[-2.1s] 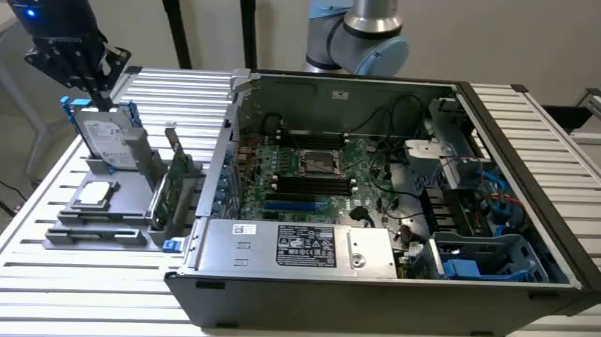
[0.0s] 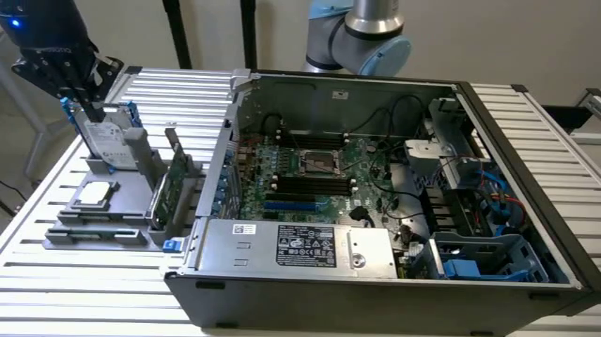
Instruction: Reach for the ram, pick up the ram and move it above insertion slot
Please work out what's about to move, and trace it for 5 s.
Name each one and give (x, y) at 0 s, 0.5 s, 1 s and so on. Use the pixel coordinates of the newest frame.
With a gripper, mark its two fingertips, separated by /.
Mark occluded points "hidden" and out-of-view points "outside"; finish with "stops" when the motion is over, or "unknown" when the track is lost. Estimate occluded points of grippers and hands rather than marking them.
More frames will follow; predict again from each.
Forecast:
gripper: (101, 121)/(100, 121) (93, 133)/(93, 133) (85, 146)/(85, 146) (75, 159)/(74, 159) (68, 163)/(68, 163) stops

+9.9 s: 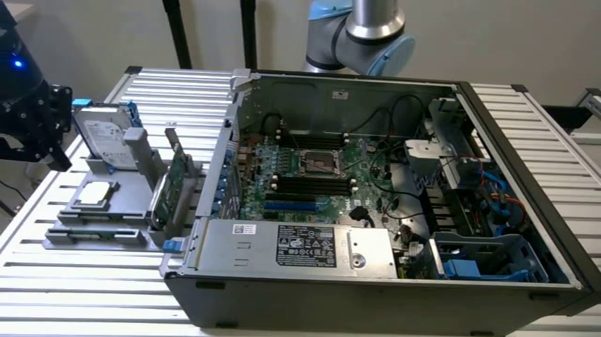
gripper: (65, 170)/(64, 170) (67, 171)/(66, 171) (69, 173)/(69, 173) (71, 171)/(68, 175) (76, 169)/(68, 184) (78, 174)/(71, 189) (81, 178)/(74, 194) (84, 183)/(76, 198) (86, 187)/(79, 202) (88, 192)/(81, 207) (90, 197)/(83, 212)

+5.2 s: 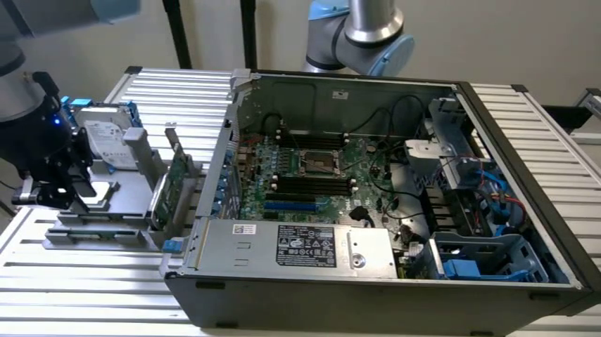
gripper: (91, 199)/(84, 215) (92, 205)/(85, 221) (93, 211)/(86, 227) (95, 217)/(88, 233) (96, 222)/(90, 237) (98, 225)/(92, 241) (101, 228)/(94, 244) (103, 231)/(97, 246) (104, 232)/(97, 247) (104, 232)/(98, 246) (101, 237)/(100, 240)

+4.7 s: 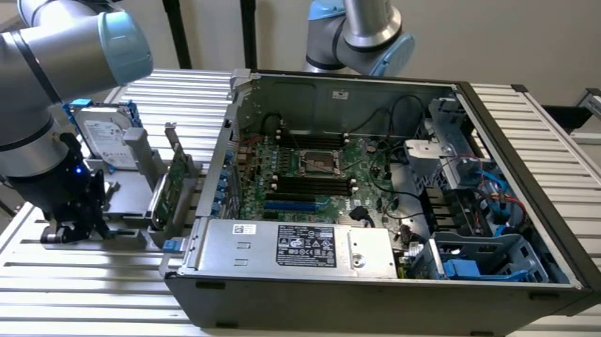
green RAM stick: (95, 237) (95, 237) (95, 236) (95, 236) (94, 234) (92, 230) (90, 226) (87, 222) (82, 213) (81, 202) (82, 189)
gripper: (103, 234)/(99, 243) (101, 238)/(100, 240) (101, 238)/(100, 240) (102, 236)/(101, 239) (102, 235)/(101, 237) (101, 234)/(100, 236) (98, 229)/(97, 231) (92, 221)/(91, 223) (87, 212)/(86, 214) (87, 202)/(86, 205) (90, 192)/(89, 194)

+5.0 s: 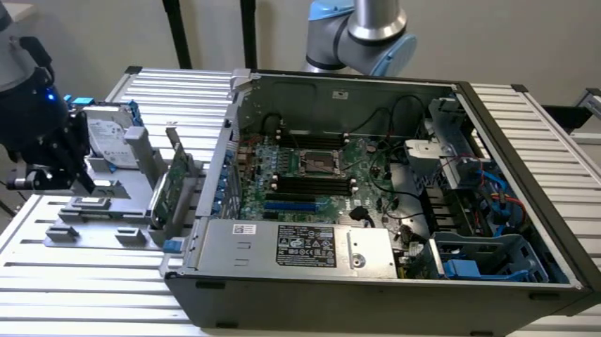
green RAM stick: (82, 189) (84, 178) (87, 167) (92, 158) (103, 152) (113, 147) (123, 141) (133, 136) (153, 135) (173, 134) (191, 135)
gripper: (90, 192)/(89, 194) (94, 180)/(93, 182) (99, 168)/(98, 170) (104, 155)/(103, 157) (115, 146)/(114, 148) (126, 141)/(125, 143) (138, 138)/(137, 140) (156, 136)/(155, 138) (176, 134)/(176, 137) (195, 135)/(195, 137) (214, 135)/(214, 137)

